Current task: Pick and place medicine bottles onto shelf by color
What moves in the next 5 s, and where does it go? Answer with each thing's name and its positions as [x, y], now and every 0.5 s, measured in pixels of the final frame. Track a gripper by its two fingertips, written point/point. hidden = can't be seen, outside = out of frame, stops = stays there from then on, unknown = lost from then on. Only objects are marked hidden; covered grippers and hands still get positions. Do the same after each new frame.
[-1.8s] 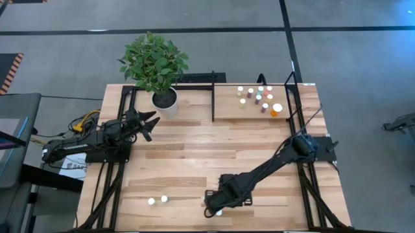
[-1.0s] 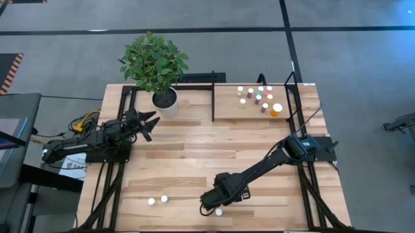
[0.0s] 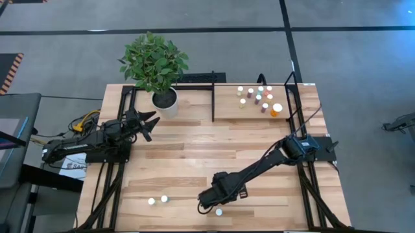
robot's right gripper: [221, 198]/[227, 197] [224, 181]/[230, 179] [234, 146]/[240, 145] [251, 129]/[257, 129] [251, 108]/[256, 111] [249, 105]/[253, 108] [251, 102]/[255, 106] [251, 105]/[255, 109] [250, 105]/[255, 109] [249, 98]/[258, 106] [245, 104]/[256, 109]

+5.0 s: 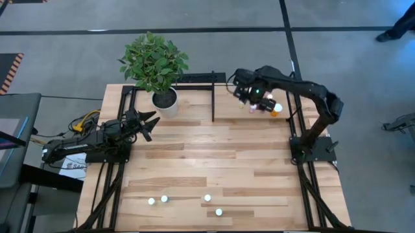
robot's right gripper: [245, 104]/[256, 109] [240, 142]/[253, 144] [232, 171]/[245, 173] [216, 201]/[230, 200] [214, 217]/[227, 214] [213, 218]/[226, 215] [214, 215]/[226, 211] [212, 217]/[225, 214] [212, 217]/[224, 214] [212, 215]/[223, 213] [215, 215]/[221, 214]

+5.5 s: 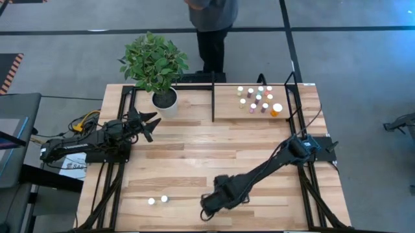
yellow bottle with white cap: hidden hidden hidden hidden hidden [253, 99] [244, 107] [243, 113] stops
robot's right gripper: [219, 204]/[225, 203] [238, 158]/[244, 158] [252, 135]/[258, 137] [249, 114]/[254, 118] [260, 97]/[263, 102] [254, 93]/[257, 98] [240, 104]/[244, 108] [240, 112]/[244, 115] stops

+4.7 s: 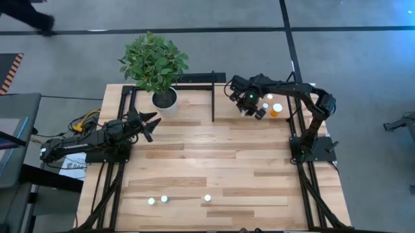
robot's right gripper: [240, 111]/[244, 115] [240, 109]/[245, 112] [239, 109]/[247, 114] [243, 102]/[251, 109] [249, 86]/[258, 90] [257, 103]/[261, 104] [267, 115]/[267, 112] [268, 119]/[268, 116] [263, 122]/[263, 119] stops

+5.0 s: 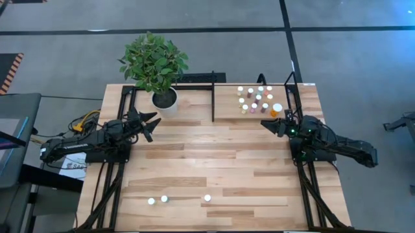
robot's left gripper: [157, 113]/[161, 118] [157, 112]/[161, 119] [159, 115]/[161, 119] [159, 114]/[160, 117] [163, 110]/[165, 114] [179, 129]/[185, 130] [192, 157]/[199, 158] [200, 182]/[208, 182] [198, 196]/[215, 196] [201, 201]/[215, 201] [203, 201]/[212, 201]

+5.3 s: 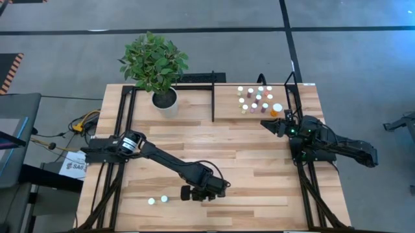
small bottle with white cap: [207, 199] [207, 199] [209, 184] [209, 159] hidden hidden hidden hidden hidden hidden hidden
robot's left gripper: [204, 200]/[210, 200] [205, 200]/[210, 200] [207, 187]/[211, 188] [209, 154]/[213, 156] [207, 136]/[210, 139] [207, 139]/[209, 142] [207, 141]/[210, 144] [209, 139]/[213, 143] [208, 138]/[213, 144] [205, 141]/[212, 146] [199, 155]/[204, 158]

